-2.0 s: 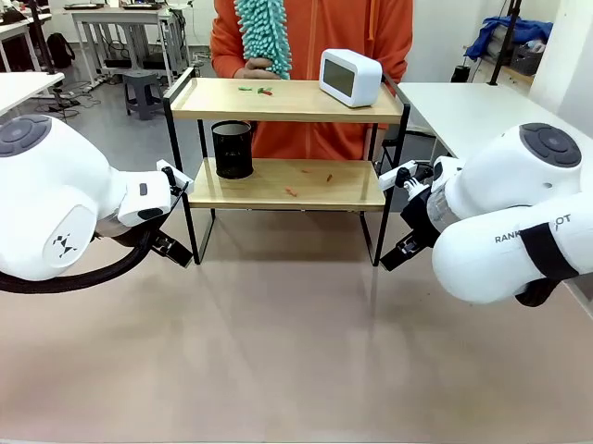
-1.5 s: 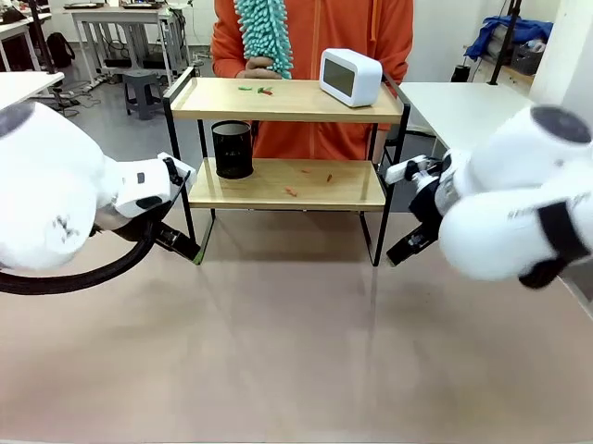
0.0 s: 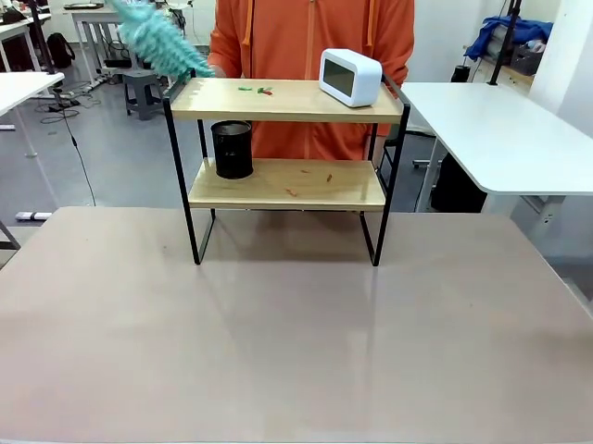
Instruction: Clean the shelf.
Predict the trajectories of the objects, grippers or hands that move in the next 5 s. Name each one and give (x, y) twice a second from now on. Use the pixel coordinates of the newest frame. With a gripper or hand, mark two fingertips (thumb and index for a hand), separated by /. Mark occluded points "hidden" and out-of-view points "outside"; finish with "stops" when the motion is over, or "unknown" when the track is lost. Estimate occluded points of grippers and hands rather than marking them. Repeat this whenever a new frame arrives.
turquoise microfiber duster: (144, 28) (128, 96) (123, 109) (120, 109) (120, 109) (121, 110) (124, 111) (106, 104) (43, 115) (12, 160) (10, 178)
hand on the left: (202, 70)/(193, 81) (188, 97)/(183, 112) (187, 102)/(183, 118) (187, 102)/(183, 118) (187, 102)/(183, 118) (188, 102)/(184, 118) (191, 102)/(188, 118) outside outside outside outside
hand on the right: outside outside outside outside outside outside outside (384, 209)/(389, 220) outside outside (445, 92)/(458, 92)
robot's left gripper: outside outside (28, 105)/(31, 159) (77, 94)/(79, 145) (89, 98)/(92, 137) (97, 108)/(99, 131) (100, 117)/(100, 124) (95, 114)/(96, 121) outside outside outside

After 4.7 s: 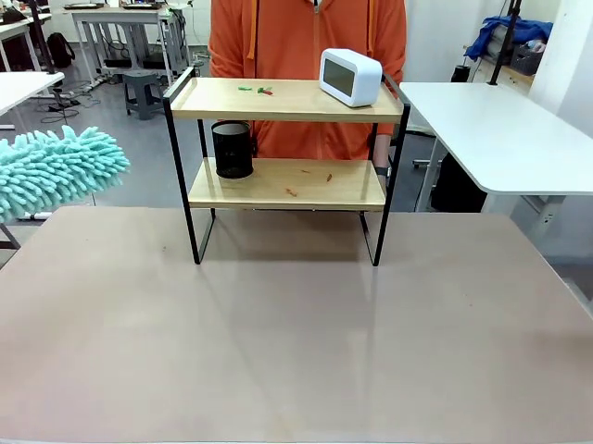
turquoise microfiber duster: (14, 183) (9, 176) (9, 176) (8, 162) (7, 58) (12, 6) (25, 7) (82, 16) (145, 49) (177, 75) (195, 88)
white digital clock: (350, 78) (350, 77) (352, 61) (355, 9) (338, 5) (333, 2) (341, 0) (362, 0) (379, 0) (384, 0) (385, 0)
green paper scrap: (263, 90) (263, 90) (263, 90) (263, 90) (263, 90) (263, 90) (263, 90) (263, 90) (263, 90) (272, 91) (301, 164)
red paper scrap: (267, 92) (267, 92) (267, 92) (267, 92) (267, 92) (267, 92) (267, 92) (267, 92) (267, 92) (273, 94) (311, 165)
hand on the right: outside (427, 84)/(435, 86) (359, 38)/(345, 50) (371, 2)/(352, 0) (356, 10)/(329, 1) (351, 8)/(323, 1) (360, 2)/(332, 0) (380, 0)/(354, 0) (397, 0)/(371, 0) (402, 0)/(374, 0) (402, 0)/(375, 0)
robot's left gripper: outside outside outside outside outside outside outside (43, 20)/(36, 23) (120, 78)/(113, 78) (137, 96)/(131, 97) (147, 106)/(143, 107)

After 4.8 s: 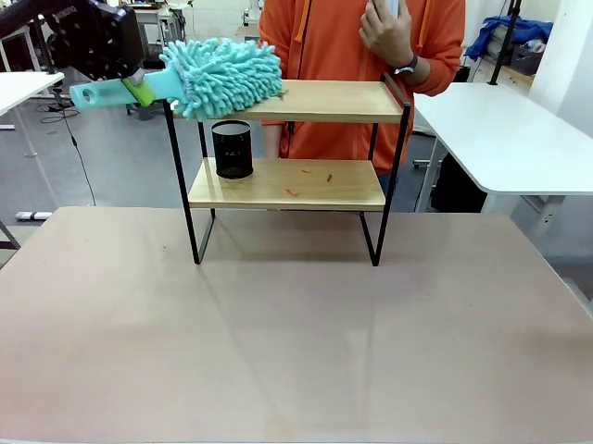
turquoise microfiber duster: (188, 82) (205, 95) (179, 80) (56, 42) (17, 107) (9, 116) (8, 111) (7, 101) (7, 68) (16, 39) (60, 111)
white digital clock: (385, 0) (385, 0) (385, 0) (383, 0) (378, 0) (368, 23) (357, 52) (347, 75) stops
black mesh pen holder: (233, 150) (233, 150) (233, 150) (233, 150) (233, 150) (233, 150) (233, 150) (241, 134) (281, 52) (304, 6) (301, 14)
green paper scrap: (282, 92) (330, 272) (342, 308) stops
red paper scrap: (280, 96) (358, 269) (377, 303) stops
hand on the left: outside outside outside outside outside outside outside (260, 136)/(221, 147) (278, 51)/(273, 56) (290, 0)/(304, 6) (292, 3)/(302, 18)
hand on the right: (402, 0)/(374, 0) (402, 0)/(375, 0) (401, 0)/(374, 0) (399, 0)/(373, 0) (400, 0)/(373, 0) (393, 55)/(376, 60) (385, 124)/(380, 134) (378, 179)/(384, 194) outside outside outside
robot's left gripper: (152, 104)/(146, 105) (90, 112)/(92, 114) (5, 81)/(14, 86) outside outside outside outside outside outside outside outside

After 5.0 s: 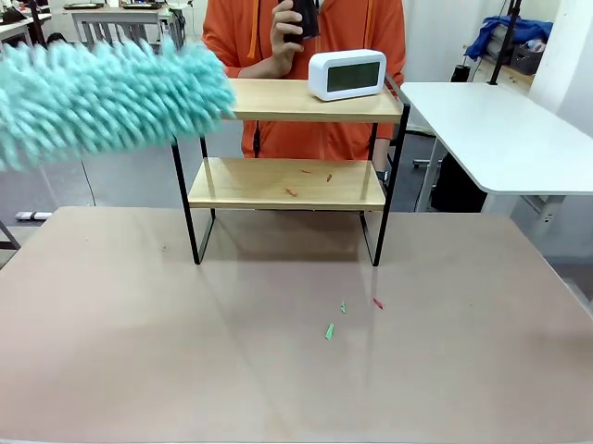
turquoise microfiber duster: (60, 111) (124, 175) (143, 183) (162, 191) (191, 185) (220, 179) (244, 180) (277, 203) (279, 218) (247, 217) (163, 175)
black mesh pen holder: (301, 14) (309, 13) (328, 12) (347, 11) (352, 15) (357, 20) (361, 22) (364, 24) (365, 24) (364, 24) (351, 33)
orange paper scrap: (291, 192) (291, 192) (291, 192) (291, 192) (291, 192) (291, 192) (293, 201) (304, 242) (306, 261) (302, 265) (302, 265)
orange paper scrap: (305, 171) (305, 171) (305, 171) (305, 171) (305, 171) (305, 171) (305, 171) hidden hidden (375, 287) (375, 287)
red paper scrap: (329, 178) (329, 178) (329, 178) (329, 178) (329, 178) (329, 178) (329, 178) hidden hidden (384, 296) (384, 296)
hand on the left: (292, 3)/(302, 18) (302, 2)/(312, 16) (323, 1)/(332, 15) (345, 0)/(352, 14) (349, 5)/(356, 19) (354, 9)/(361, 25) (358, 12)/(365, 27) (362, 15)/(368, 30) (363, 16)/(369, 32) (362, 17)/(367, 32) (350, 25)/(351, 40)
robot's left gripper: outside (40, 219)/(39, 220) (83, 230)/(80, 231) (104, 230)/(101, 230) (168, 222)/(163, 222) (199, 210)/(194, 210) (224, 208)/(218, 208) (252, 227)/(247, 227) (213, 256)/(212, 255) (176, 245)/(175, 245) outside

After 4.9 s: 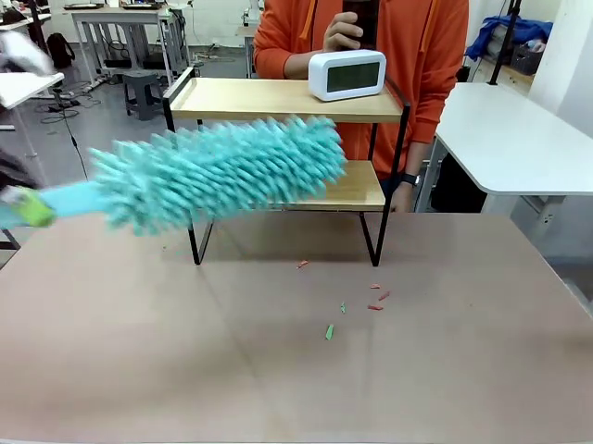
turquoise microfiber duster: (181, 181) (91, 150) (18, 123) (14, 104) (14, 104) (14, 104) (8, 55) hidden hidden hidden hidden
black mesh pen holder: (359, 25) (316, 65) (269, 111) (232, 149) stops
hand on the left: (357, 17)/(362, 32) (321, 60)/(307, 72) (284, 108)/(251, 123) (256, 146)/(208, 159) (257, 152)/(208, 166) outside outside outside outside outside outside
robot's left gripper: (32, 219)/(38, 219) outside outside outside outside outside outside outside stops
robot's right gripper: outside outside outside outside outside outside outside (583, 60)/outside (555, 80)/outside (555, 70)/outside (489, 70)/outside

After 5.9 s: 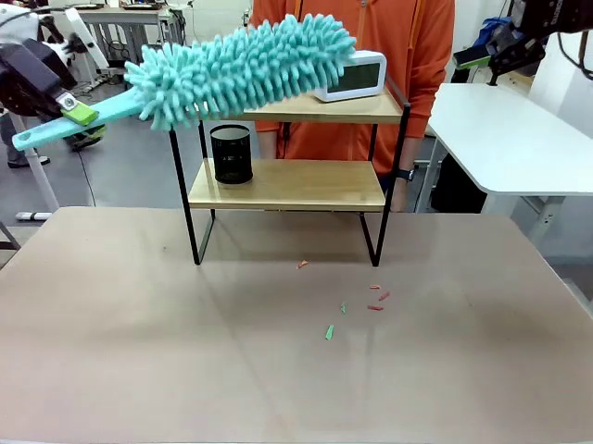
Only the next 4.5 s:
turquoise microfiber duster: (204, 82) (250, 159) (262, 184) (232, 164) (233, 154) (240, 156) (246, 157) (246, 156) (251, 157) (259, 159)
robot's left gripper: (91, 119)/(97, 126) (113, 188)/(120, 194) (95, 207)/(103, 213) (55, 189)/(65, 196) (49, 175)/(59, 183) (72, 178)/(81, 186) (70, 177)/(80, 185) (70, 178)/(80, 186) (58, 162)/(91, 190) (29, 55)/(89, 113)
robot's right gripper: (454, 61)/outside (446, 82)/(454, 12) (402, 130)/(414, 55) (407, 180)/(419, 108) (372, 162)/(370, 91) (366, 167)/(365, 108) (366, 169)/(365, 134) (363, 160)/(363, 146) (362, 162)/(362, 148) (385, 145)/(386, 132)

